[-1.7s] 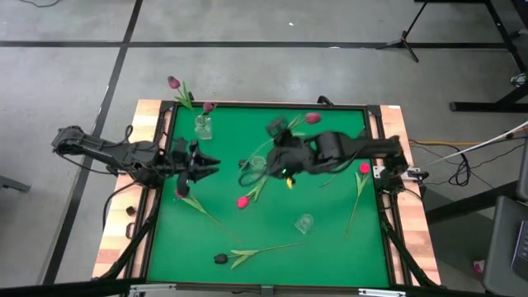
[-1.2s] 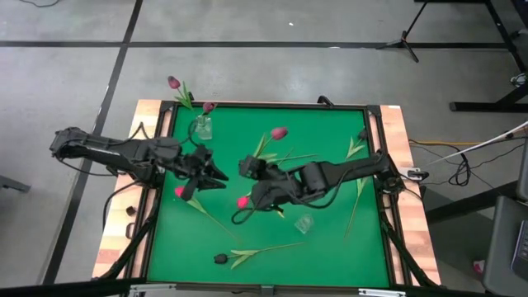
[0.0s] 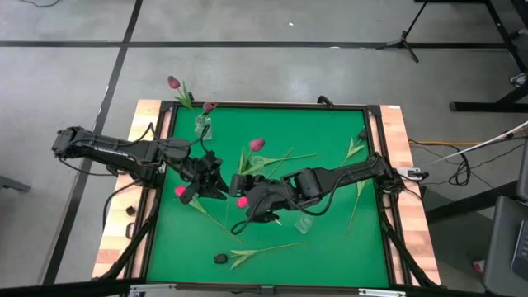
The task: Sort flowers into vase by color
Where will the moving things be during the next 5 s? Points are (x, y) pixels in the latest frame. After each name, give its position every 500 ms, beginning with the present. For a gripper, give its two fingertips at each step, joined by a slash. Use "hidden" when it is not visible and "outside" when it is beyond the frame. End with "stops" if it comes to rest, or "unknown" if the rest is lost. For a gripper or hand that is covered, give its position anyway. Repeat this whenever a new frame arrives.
purple tulip: (242, 175) (238, 173) (237, 173) (238, 173) (239, 173) (237, 162) (220, 139) (200, 117) (183, 110) (179, 110) (163, 110)
robot's left gripper: (230, 193)/(226, 199) (229, 199)/(225, 205) (231, 203)/(227, 208) (230, 204)/(228, 207) (229, 205)/(229, 206) (233, 200)/(233, 200) (232, 176)/(232, 176) (217, 136)/(217, 136) (201, 123)/(201, 124) (195, 128)/(195, 128) (191, 129)/(191, 129)
robot's right gripper: (237, 180)/(236, 180) (233, 178)/(232, 178) (232, 179)/(232, 179) (233, 179)/(232, 179) (234, 180)/(233, 180) (237, 178)/(230, 175) (245, 167)/(236, 160) (275, 144)/(274, 128) (293, 141)/(295, 124) stops

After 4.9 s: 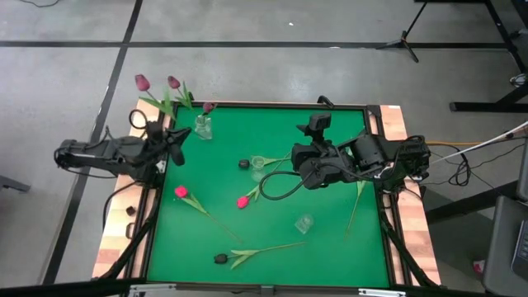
purple tulip: (164, 110) (159, 109) (153, 108) (150, 103) (155, 99) (167, 99) (176, 97) (182, 97) (187, 101) (187, 104) (185, 106)
robot's left gripper: (192, 129)/(192, 129) (192, 136)/(192, 136) (189, 140)/(189, 140) (180, 120)/(180, 120) (182, 115)/(183, 115) (189, 114)/(189, 114) (193, 112)/(193, 112) (196, 112)/(196, 112) (200, 115)/(201, 115) (195, 119)/(201, 122) (199, 127)/(204, 130)

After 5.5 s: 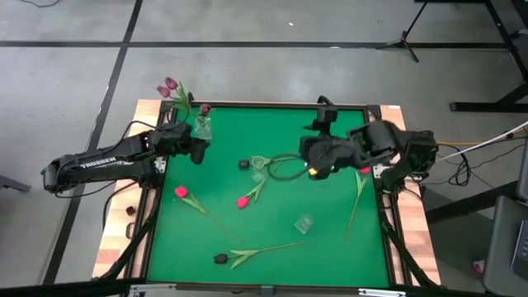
black tulip: (271, 160) (271, 160) (271, 160) (271, 160) (271, 160) (271, 160) (271, 160) (271, 160) (271, 160) (270, 153) (265, 140)
robot's left gripper: (206, 142)/(210, 145) (213, 153)/(215, 157) (218, 156)/(219, 160) (219, 157)/(219, 162) (218, 156)/(218, 161) (215, 158)/(214, 164) stops
robot's right gripper: (300, 146)/(303, 128) (297, 148)/(297, 131) (302, 144)/(304, 130) (289, 152)/(291, 138) (274, 155)/(276, 142) (268, 159)/(271, 148) (269, 163)/(272, 152) (272, 162)/(276, 151) (274, 160)/(277, 154) (276, 156)/(276, 155) (269, 145)/(270, 145)

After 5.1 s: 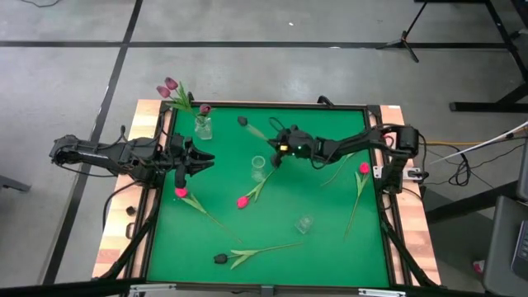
black tulip: (264, 138) (259, 118) (270, 131) (255, 144) (254, 142) (243, 143) (243, 142) (244, 145) (249, 154) stops
robot's right gripper: (268, 140)/(269, 140) (265, 124)/(265, 124) (269, 135)/(269, 134) (255, 145)/(255, 145) (254, 143)/(254, 143) (244, 142)/(244, 141) (246, 143)/(246, 142) (245, 146)/(245, 142) (243, 150)/(243, 141) (264, 144)/(267, 134) (318, 137)/(326, 137)

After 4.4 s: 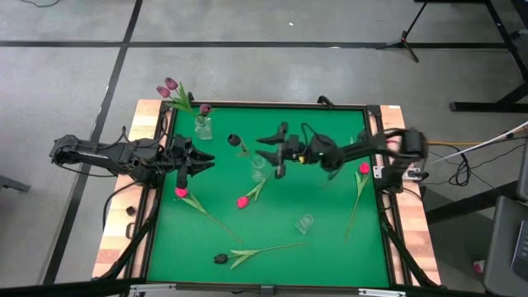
black tulip: (348, 156) (348, 156) (348, 156) (348, 156) (348, 156) (348, 156) (345, 152) (341, 145) (334, 134) (318, 116) (290, 127)
robot's right gripper: (256, 149)/(257, 139) (311, 133)/(319, 132) (329, 147)/(337, 149) (333, 154)/(340, 158) (336, 152)/(344, 156) (344, 153)/(351, 158) (343, 157)/(348, 161) (344, 158)/(345, 158) (331, 138)/(331, 138) (317, 117)/(318, 117) (296, 139)/(296, 139)

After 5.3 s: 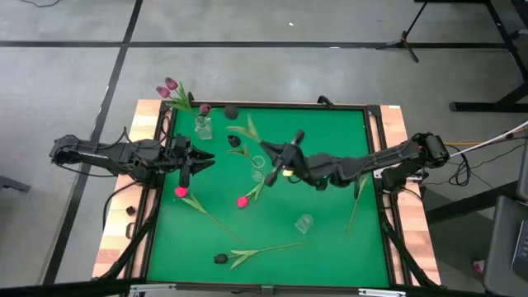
black tulip: (257, 139) (265, 148) (263, 144) (253, 141) (250, 140) (246, 139) (247, 145) stops
robot's left gripper: (215, 157)/(215, 163) (215, 157)/(215, 163) (214, 156)/(215, 161) (214, 156)/(215, 162) (214, 156)/(215, 162) (214, 156)/(215, 162) (214, 156)/(215, 162) (214, 171)/(213, 176) (217, 190)/(215, 197) (230, 215)/(229, 222) (247, 225)/(248, 233)
robot's right gripper: (260, 142)/(261, 142) (280, 145)/(281, 144) (258, 139)/(258, 139) (253, 137)/(253, 137) (248, 142)/(248, 141) (248, 140)/(249, 137) (252, 145)/(254, 137) (267, 149)/(269, 140) (277, 152)/(278, 143) (277, 150)/(278, 142) (274, 155)/(275, 148)

